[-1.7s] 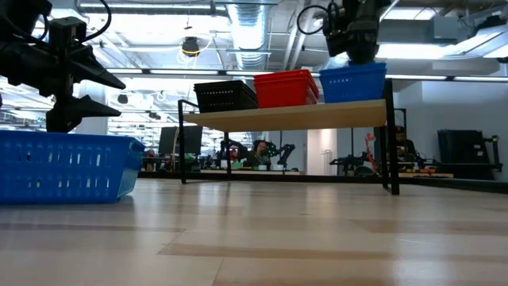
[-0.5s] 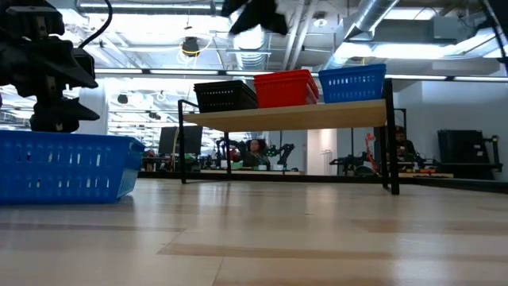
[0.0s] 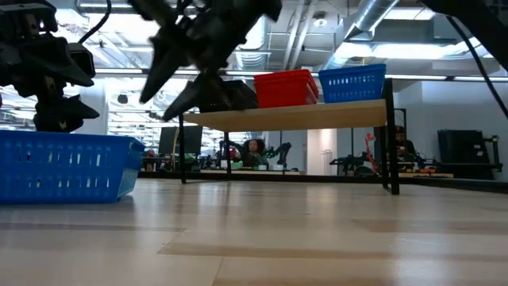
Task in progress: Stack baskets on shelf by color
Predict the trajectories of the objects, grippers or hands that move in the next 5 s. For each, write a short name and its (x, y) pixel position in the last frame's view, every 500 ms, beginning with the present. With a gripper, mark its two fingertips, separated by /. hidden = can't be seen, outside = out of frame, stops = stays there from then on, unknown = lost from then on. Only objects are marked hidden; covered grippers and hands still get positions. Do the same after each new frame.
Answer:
blue perforated plastic basket: (63, 167) (70, 167) (77, 167) (78, 166) (76, 164) (52, 164) (4, 165) (6, 165) (17, 164) (124, 166) (275, 169)
robot's left gripper: (96, 115)/(92, 88) (97, 114)/(91, 87) (98, 115)/(92, 88) (102, 116)/(97, 91) (102, 116)/(97, 92) (102, 117)/(97, 92) (92, 114)/(85, 87) (73, 112)/(71, 92) (13, 123)/(13, 123) (195, 85)/(195, 85) (178, 49)/(178, 49)
robot's right gripper: (145, 99)/(167, 118) (115, 147)/(140, 165) (117, 141)/(138, 155) (193, 108)/(211, 119) (173, 111)/(210, 130) (142, 153)/(182, 172) (152, 124)/(188, 143) (258, 63)/(276, 76) (300, 20)/(311, 31) outside/(328, 10) outside/(316, 2)

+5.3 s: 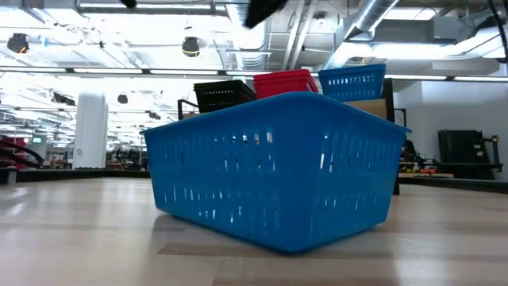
blue perforated plastic basket: (275, 169) (275, 169) (277, 157) (290, 91) (322, 19) (337, 32) (351, 47) (353, 62) (351, 71) (352, 79) (352, 79)
robot's left gripper: (134, 13)/(134, 8) outside (108, 2)/outside (109, 1)/outside outside outside outside outside (124, 1)/outside (126, 0)/outside outside
robot's right gripper: (259, 15)/(256, 28) (225, 105)/(214, 114) (226, 162)/(214, 165) (261, 76)/(260, 76) (338, 39)/(339, 39) (347, 52)/(347, 52) (356, 68)/(356, 68) (356, 78)/(356, 79) (355, 82)/(355, 84) (360, 84)/(360, 90) (349, 34)/(350, 42)

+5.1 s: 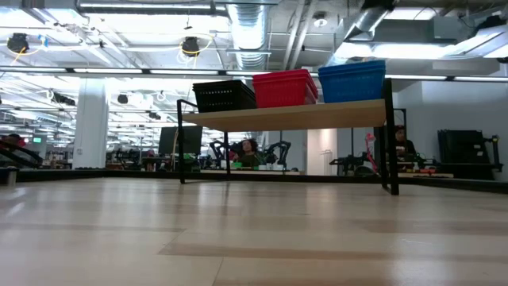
robot's left gripper: outside outside (111, 23)/outside (117, 60)/(95, 20) (116, 59)/(89, 22) stops
robot's right gripper: (360, 5)/(359, 16) outside (414, 1)/(403, 21) outside/(422, 20) (447, 53)/(424, 71) (446, 53)/(426, 75) stops

